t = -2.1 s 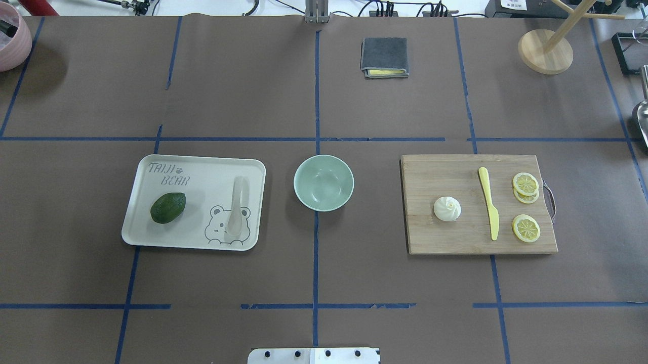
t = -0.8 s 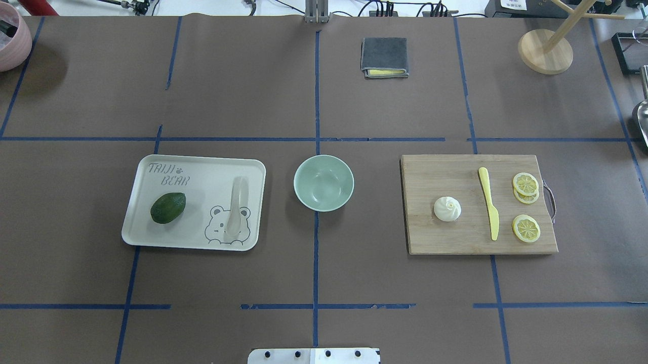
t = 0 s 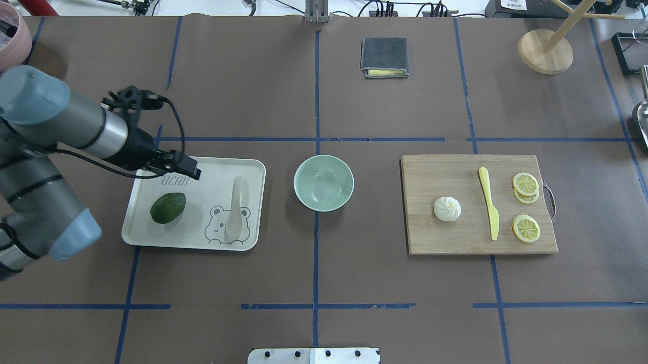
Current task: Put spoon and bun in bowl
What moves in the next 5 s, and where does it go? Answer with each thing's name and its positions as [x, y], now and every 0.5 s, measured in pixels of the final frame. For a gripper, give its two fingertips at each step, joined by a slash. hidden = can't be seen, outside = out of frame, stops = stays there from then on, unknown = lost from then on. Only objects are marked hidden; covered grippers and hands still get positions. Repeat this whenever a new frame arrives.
white soup spoon: [236, 209] [236, 209] [236, 209] [236, 209] [236, 209] [236, 209] [236, 209] [250, 194] [315, 174] [322, 173] [323, 173]
robot's left gripper: [164, 171]/[196, 175] [210, 194]/[246, 198] [212, 196]/[247, 200] [215, 196]/[248, 200] [221, 198]/[251, 201] [223, 199]/[249, 202] [234, 199]/[242, 200] [250, 185]/[257, 185] [312, 165]/[319, 165] [324, 168]/[331, 168] [290, 162]/[324, 162]
robot's right gripper: outside outside outside outside outside outside outside outside outside [642, 167]/outside [577, 168]/[607, 168]

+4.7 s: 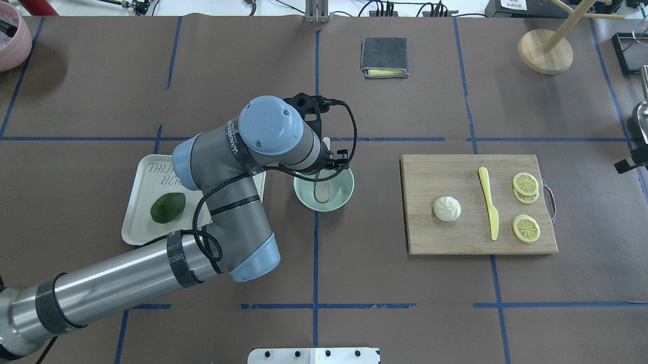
white steamed bun: [447, 208] [447, 208] [447, 208] [447, 208] [447, 208] [421, 202] [375, 191] [330, 180] [323, 178] [332, 191] [334, 193]
robot's left gripper: [315, 168]/[335, 167] [265, 155]/[298, 157] [240, 153]/[275, 155] [238, 152]/[274, 155] [238, 152]/[274, 155] [237, 153]/[273, 156] [226, 152]/[265, 155] [207, 148]/[247, 151] [206, 148]/[246, 150] [201, 145]/[241, 147] [139, 123]/[179, 132]
robot's right gripper: [618, 169]/[644, 166] [530, 173]/[564, 174] [464, 198]/[501, 200] [439, 209]/[476, 210] [432, 210]/[466, 211] [439, 203]/[450, 203] [377, 169]/[385, 171] [329, 179]/[334, 180] [319, 174]/[351, 181] [360, 156]/[398, 166] [458, 134]/[496, 138]

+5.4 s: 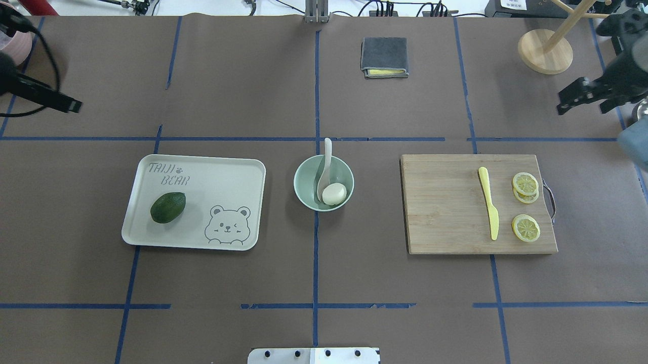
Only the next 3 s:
robot's left gripper: [41, 90]/[79, 108] outside outside outside outside outside outside
robot's right gripper: [558, 112]/[597, 110] outside outside outside outside stops

